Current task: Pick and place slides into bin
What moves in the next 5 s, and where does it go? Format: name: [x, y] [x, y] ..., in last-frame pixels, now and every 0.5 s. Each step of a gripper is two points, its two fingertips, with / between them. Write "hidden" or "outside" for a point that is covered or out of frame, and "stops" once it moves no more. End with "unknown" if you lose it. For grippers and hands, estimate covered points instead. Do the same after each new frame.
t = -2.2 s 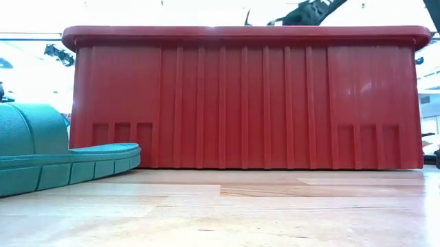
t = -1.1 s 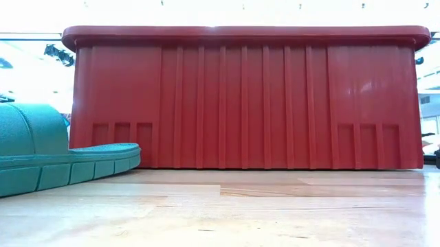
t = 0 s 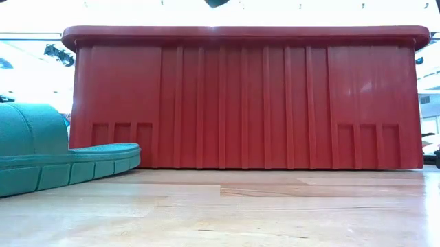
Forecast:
teal slide sandal: [48, 151] [48, 151] [48, 152] [48, 153] [42, 158] [40, 162] [43, 161] [45, 161] hidden hidden hidden
right gripper: outside outside outside [0, 111]/[47, 134] [0, 96]/[19, 119] [0, 93]/[0, 114] [0, 106]/[0, 120] [0, 113]/[0, 123] outside outside outside

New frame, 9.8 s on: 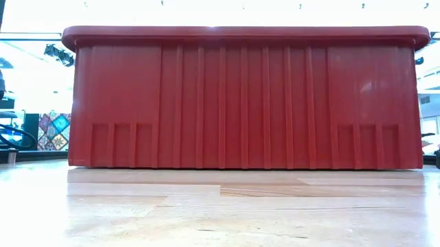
left gripper: outside outside outside outside outside outside outside outside [209, 33]/[221, 17] [192, 55]/[213, 44] [195, 65]/[216, 54]
right gripper: outside [265, 0]/[272, 0] [260, 59]/[267, 64] [260, 101]/[267, 108] [263, 121]/[270, 128] [269, 131]/[276, 138] [272, 134]/[285, 141] [268, 134]/[289, 141] [268, 134]/[289, 141] [265, 130]/[285, 137] [267, 133]/[285, 140]

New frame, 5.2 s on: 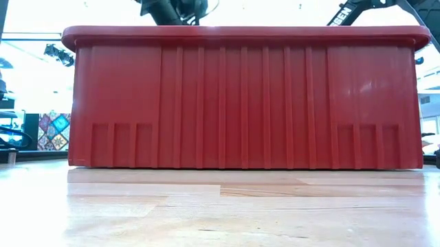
left gripper: [196, 69]/[217, 58] [204, 77]/[223, 67] [212, 85]/[230, 77] [220, 93]/[237, 86] [224, 95]/[239, 90] [228, 98]/[240, 94] [230, 99]/[241, 95] [230, 95]/[241, 91] [230, 94]/[241, 90] [230, 91]/[241, 88] [230, 103]/[241, 99]
right gripper: [268, 134]/[285, 141] [268, 134]/[283, 141] [268, 134]/[281, 141] [268, 134]/[278, 141] [265, 129]/[276, 135] [263, 123]/[273, 130] [260, 117]/[270, 124] [261, 119]/[271, 126] [260, 116]/[271, 123] [261, 126]/[276, 133] [261, 120]/[282, 127]

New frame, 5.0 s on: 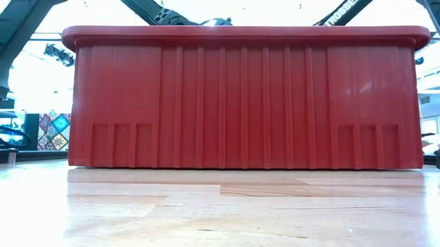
left gripper: [230, 103]/[241, 99] [230, 106]/[241, 103] [230, 99]/[241, 96] [223, 127]/[234, 123] [220, 137]/[230, 134] [217, 141]/[230, 137] [210, 141]/[234, 134] [230, 99]/[251, 86] [232, 37]/[236, 25] outside outside
right gripper: [261, 120]/[282, 127] [282, 93]/[302, 99] [275, 86]/[296, 93] [265, 89]/[285, 96] [265, 89]/[285, 96] [265, 96]/[285, 103] [261, 96]/[282, 103] [265, 72]/[282, 82] [282, 21]/[285, 34] outside outside

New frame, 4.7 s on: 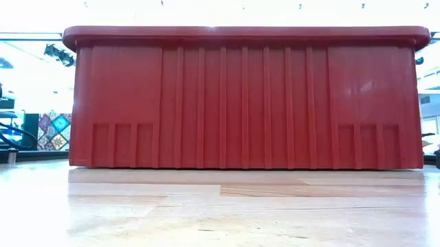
left gripper: outside outside outside outside outside outside outside outside outside [192, 12]/[192, 0] [175, 6]/[177, 0]
right gripper: outside outside outside outside outside outside [170, 40]/[178, 66] [180, 94]/[194, 109] [183, 114]/[197, 125] [186, 134]/[199, 141] [177, 104]/[189, 111]

